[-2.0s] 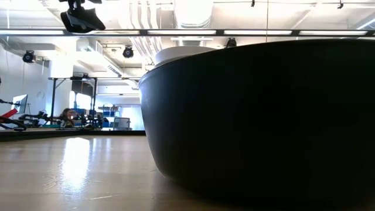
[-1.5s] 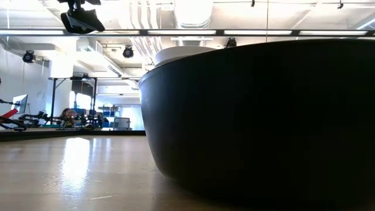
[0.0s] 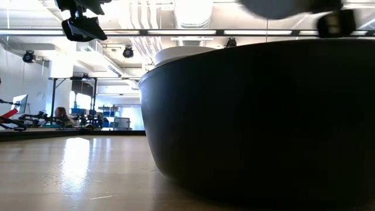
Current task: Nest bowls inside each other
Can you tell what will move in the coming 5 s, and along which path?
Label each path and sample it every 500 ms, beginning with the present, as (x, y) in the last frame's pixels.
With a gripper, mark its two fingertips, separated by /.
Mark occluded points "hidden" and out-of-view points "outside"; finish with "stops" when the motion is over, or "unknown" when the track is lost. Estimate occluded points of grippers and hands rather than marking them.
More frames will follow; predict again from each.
gray bowl: (274, 0) (209, 11) (199, 14) (190, 18) (191, 34) (193, 51) (195, 64) (195, 64) (193, 57) stops
robot's left gripper: (104, 37)/(102, 16) (85, 39)/(80, 17) (78, 32)/(73, 8) (70, 46)/(66, 24) (70, 47)/(66, 26) (71, 45)/(67, 23) (71, 46)/(67, 23) (76, 45)/(73, 22) (77, 44)/(74, 21) (73, 44)/(70, 20) (74, 47)/(70, 24)
robot's right gripper: (293, 20)/(293, 20) (220, 34)/(220, 34) (204, 62)/(204, 62) (201, 47)/(201, 47) (213, 68)/(213, 68) (204, 73)/(204, 73) (200, 59)/(205, 64) (179, 39)/(179, 40) (183, 63)/(183, 63) (173, 31)/(173, 31) outside

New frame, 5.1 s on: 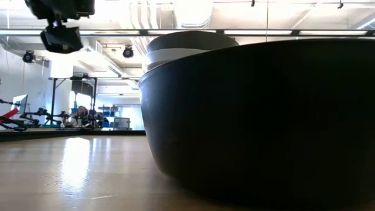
black bowl: (281, 120) (281, 120) (281, 120) (284, 98) (289, 61) (242, 11) (222, 13) (210, 27) (198, 41) (198, 49) (197, 54)
robot's left gripper: (78, 46)/(74, 22) (108, 38)/(104, 10) (103, 36)/(96, 6) stops
robot's right gripper: outside (327, 24)/(330, 28) (317, 71)/(342, 91) (289, 102)/(312, 121) (312, 129)/(317, 132) (271, 37)/(271, 37) (223, 29)/(223, 29) (216, 65)/(216, 65) (217, 66)/(217, 66) (218, 67)/(220, 69) (191, 22)/(197, 31)

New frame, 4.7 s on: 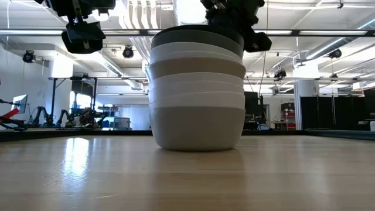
robot's left gripper: (102, 35)/(97, 5) (104, 37)/(99, 8) (104, 37)/(100, 8) (103, 38)/(99, 8) (103, 38)/(98, 9) (103, 38)/(98, 9) (106, 15)/outside outside outside outside outside
robot's right gripper: (216, 62)/(222, 67) (171, 20)/(176, 28) (169, 63)/(173, 67) (166, 76)/(171, 79) (167, 43)/(171, 48) (197, 57)/(201, 61) (183, 1)/(187, 7) outside outside outside outside

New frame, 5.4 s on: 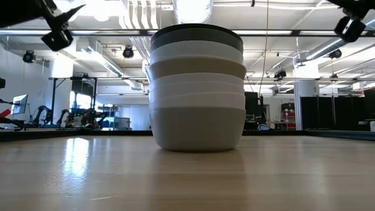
robot's left gripper: (89, 7)/outside (95, 51)/(89, 28) (89, 71)/(80, 50) (76, 104)/(62, 86) (81, 66)/(66, 49) (58, 47)/(50, 40) (50, 73)/(41, 68) stops
robot's right gripper: outside/(318, 6) (324, 32)/(321, 39) (303, 46)/(300, 54) (301, 70)/(298, 76) (300, 84)/(298, 90) (300, 83)/(297, 89) stops

